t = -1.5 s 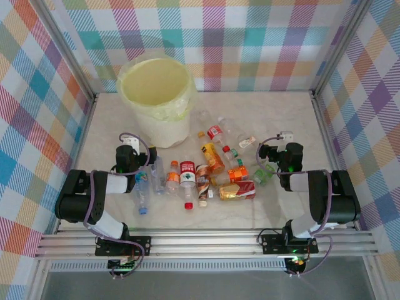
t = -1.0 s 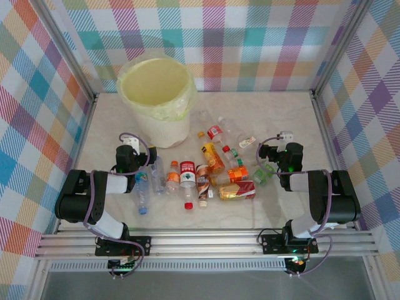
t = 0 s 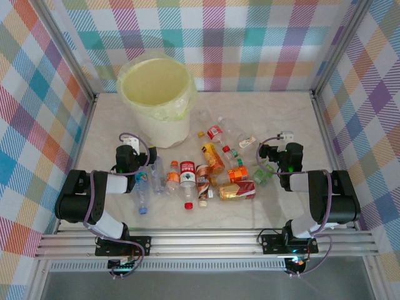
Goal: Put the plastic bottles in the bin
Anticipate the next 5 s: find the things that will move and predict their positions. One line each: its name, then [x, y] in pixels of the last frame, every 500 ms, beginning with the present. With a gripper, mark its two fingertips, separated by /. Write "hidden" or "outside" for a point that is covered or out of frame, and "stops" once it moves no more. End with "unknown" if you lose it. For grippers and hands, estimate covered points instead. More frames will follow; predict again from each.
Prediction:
robot's left gripper: [131, 147]/[152, 148] [128, 139]/[150, 140] [155, 137]/[176, 142] [191, 134]/[204, 149] [213, 126]/[223, 143] [215, 133]/[225, 150] [213, 134]/[224, 151] [214, 141]/[225, 159] [216, 144]/[227, 162] stops
robot's right gripper: [266, 142]/[286, 142] [273, 133]/[295, 136] [283, 140]/[305, 148] [287, 155]/[307, 162] [284, 158]/[303, 164] [288, 153]/[303, 159] [284, 154]/[301, 158] [287, 153]/[303, 157] [285, 152]/[301, 156] [283, 154]/[299, 159] [283, 158]/[299, 162]

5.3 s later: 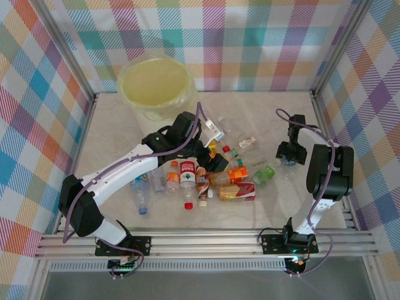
clear bottle with blue label and white cap: [288, 161] [289, 149] [275, 129] [251, 125] [240, 127] [232, 129] [214, 131] [194, 117] [177, 91] [166, 73] [164, 68]
robot's left gripper: [217, 146]/[228, 164] [223, 143]/[236, 157] [230, 143]/[246, 150] [232, 140]/[247, 148] [234, 144]/[246, 148] [232, 145]/[240, 148] [215, 145]/[224, 148] [186, 138]/[198, 142] [170, 108]/[184, 112] [152, 88]/[167, 92] [150, 79]/[164, 83]
robot's right gripper: [284, 158]/[298, 161] [287, 142]/[301, 146] [269, 122]/[282, 126] [245, 117]/[253, 122] [230, 120]/[238, 124] [226, 120]/[236, 125] [226, 127]/[236, 127] [234, 139]/[246, 129] [249, 138]/[264, 123] [243, 155]/[258, 140] [239, 165]/[253, 145]

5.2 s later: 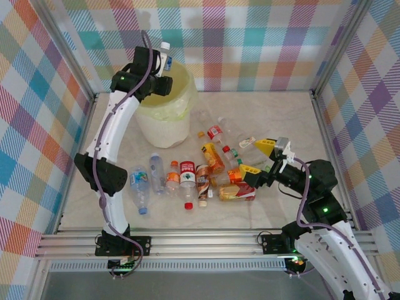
clear bottle with blue label and white cap: [163, 66] [167, 77] [166, 90] [166, 95] [168, 99] hidden hidden hidden hidden hidden hidden
robot's left gripper: [152, 80]/[166, 85] [155, 92]/[168, 97] [156, 104]/[167, 108] [156, 110]/[167, 113] [159, 116]/[171, 120] [159, 117]/[174, 122] [156, 110]/[177, 114] [147, 92]/[170, 96] [141, 89]/[165, 91] [125, 87]/[149, 85] [126, 94]/[145, 88]
robot's right gripper: [241, 162]/[256, 142] [242, 160]/[258, 140] [241, 160]/[257, 141] [241, 160]/[257, 141] [240, 160]/[257, 142] [239, 157]/[255, 141] [241, 154]/[260, 140] [244, 150]/[265, 140] [236, 146]/[254, 140] [218, 131]/[234, 131] [194, 114]/[210, 119]

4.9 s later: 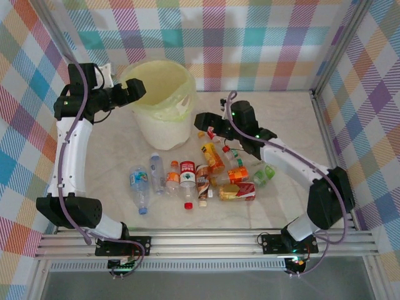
robot's left gripper: [124, 96]/[144, 91] [134, 84]/[150, 76] [141, 88]/[157, 81] [141, 88]/[158, 81] [138, 85]/[155, 79] [135, 86]/[153, 81] [132, 88]/[151, 85] [170, 115]/[184, 123] [214, 139]/[225, 154] [219, 144]/[234, 159] [219, 146]/[234, 162]
robot's right gripper: [197, 118]/[212, 122] [189, 108]/[204, 114] [188, 110]/[203, 116] [192, 119]/[209, 126] [194, 121]/[211, 128] [195, 123]/[213, 130] [202, 128]/[221, 130] [235, 142]/[258, 146] [268, 167]/[283, 176] [269, 168]/[282, 176] [265, 167]/[277, 175]

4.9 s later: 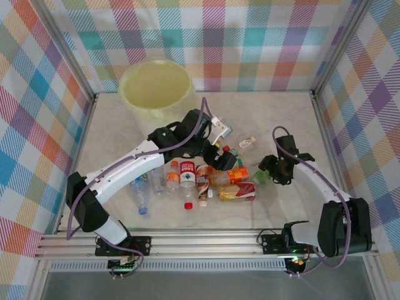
clear bottle with green label: [264, 175] [265, 174] [267, 174] [267, 174] [266, 165] [264, 155] [257, 147] [249, 144] [247, 142] [233, 133] [201, 112]
robot's left gripper: [220, 147]/[234, 163] [210, 141]/[227, 157] [210, 141]/[227, 157] [211, 142]/[227, 158] [212, 143]/[228, 159] [217, 144]/[234, 158] [231, 151]/[247, 162] [239, 154]/[252, 162] [239, 153]/[248, 158] [228, 149]/[237, 154] [192, 129]/[203, 133]
robot's right gripper: [265, 167]/[278, 175] [264, 164]/[277, 173] [266, 163]/[281, 171] [266, 164]/[280, 171] [267, 162]/[279, 168] [271, 147]/[283, 152] [257, 129]/[267, 134] [247, 128]/[257, 132] [246, 127]/[256, 130] [238, 124]/[255, 126] [240, 150]/[255, 139]

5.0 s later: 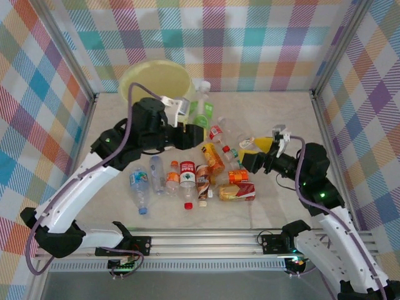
clear bottle with green label: [201, 112] [177, 95] [160, 80] [158, 81] [160, 88] hidden hidden hidden hidden hidden hidden
robot's left gripper: [192, 130]/[203, 133] [166, 110]/[178, 111] [153, 100]/[165, 100] [155, 98]/[166, 97] [155, 105]/[167, 106] [153, 106]/[168, 107] [150, 103]/[170, 103] [139, 90]/[163, 91] [144, 130]/[162, 136] [151, 161]/[166, 167] [154, 165]/[168, 171]
robot's right gripper: [240, 150]/[255, 139] [244, 165]/[260, 146] [244, 165]/[261, 145] [244, 165]/[261, 145] [241, 159]/[257, 143] [250, 143]/[269, 140] [255, 144]/[276, 154] [239, 148]/[260, 153] [216, 165]/[232, 166] [201, 170]/[216, 170] [197, 171]/[212, 171]

